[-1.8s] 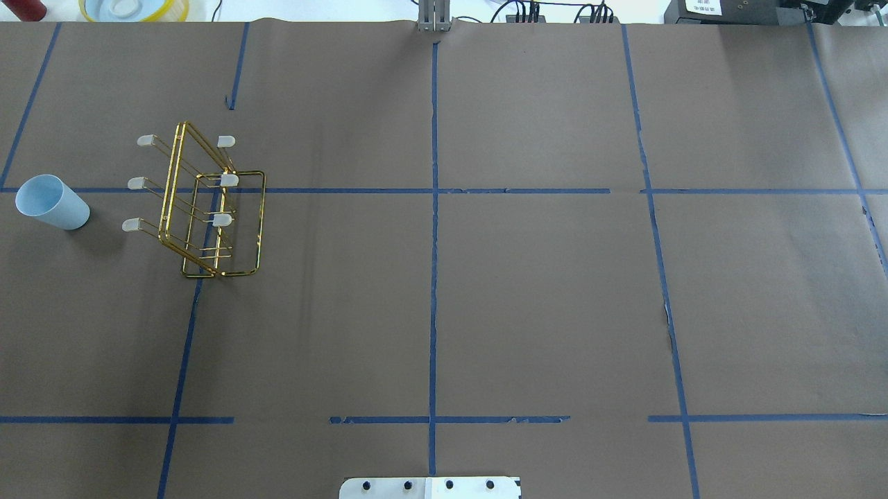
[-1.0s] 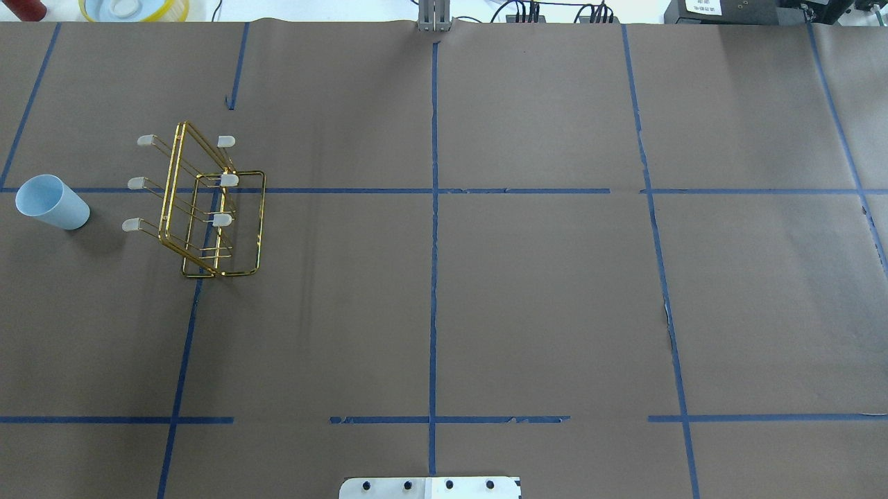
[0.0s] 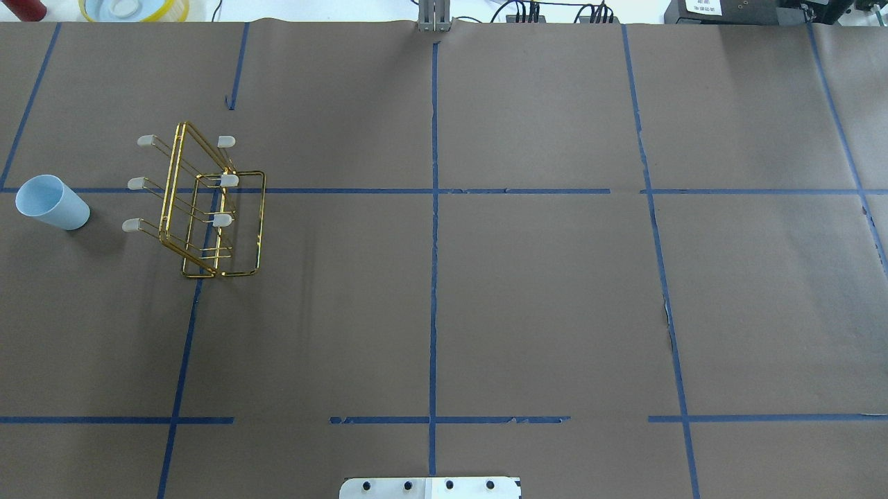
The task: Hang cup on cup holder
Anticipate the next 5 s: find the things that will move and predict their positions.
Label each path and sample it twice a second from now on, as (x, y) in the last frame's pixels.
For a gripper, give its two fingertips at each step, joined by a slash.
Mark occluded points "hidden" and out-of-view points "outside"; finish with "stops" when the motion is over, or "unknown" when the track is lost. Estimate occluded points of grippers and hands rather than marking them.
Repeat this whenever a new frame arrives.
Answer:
robot's left gripper: outside outside/(47, 190) (2, 217)/(57, 198) (5, 216)/(59, 197) (24, 210)/(77, 191) (24, 202)/(76, 183) (34, 201)/(84, 182) (26, 202)/(77, 183) stops

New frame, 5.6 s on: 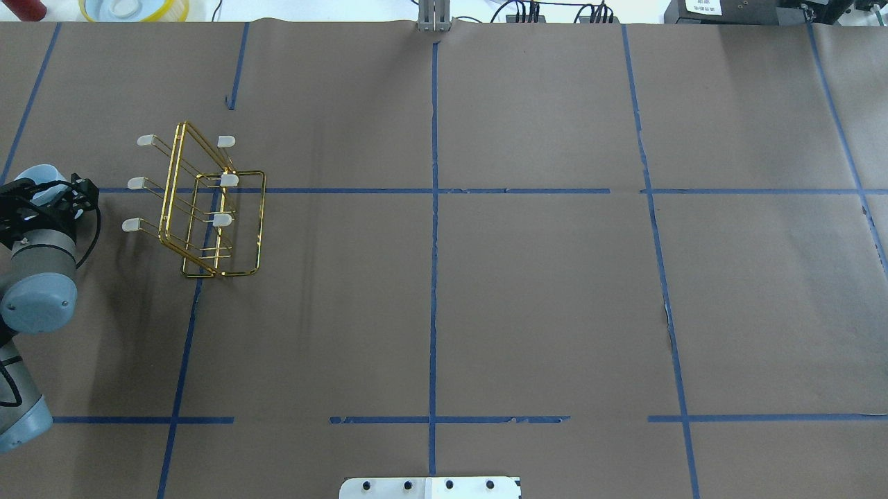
light blue cup: (50, 194) (51, 192) (45, 191) (20, 185) (13, 174) (17, 162) (27, 157) (23, 152) (17, 148) (32, 168) (69, 196)
robot's left gripper: (29, 195)/(77, 175) (38, 198)/(84, 179) (39, 195)/(75, 181) (14, 196)/(52, 182) (10, 165)/(29, 144) (29, 153)/(17, 121) (55, 157)/(20, 119) (75, 163)/(30, 125) (54, 145)/(5, 115) (62, 159)/(18, 142) (100, 182)/(59, 172)

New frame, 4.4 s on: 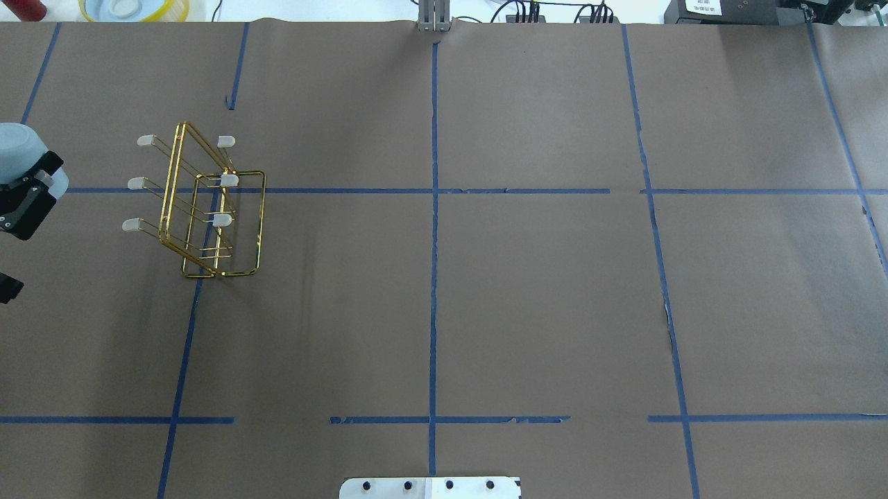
light blue cup: (24, 161) (63, 192) (85, 197) (101, 199) (109, 203) (133, 222) (150, 230) stops
robot's left gripper: (56, 152)/(12, 132) (94, 179)/(52, 169) (111, 181)/(72, 174) (130, 182)/(91, 176) (135, 186)/(97, 179) (147, 191)/(104, 182) (147, 194)/(94, 183) (129, 203)/(70, 179) (96, 199)/(32, 149) (54, 167)/(10, 105) outside

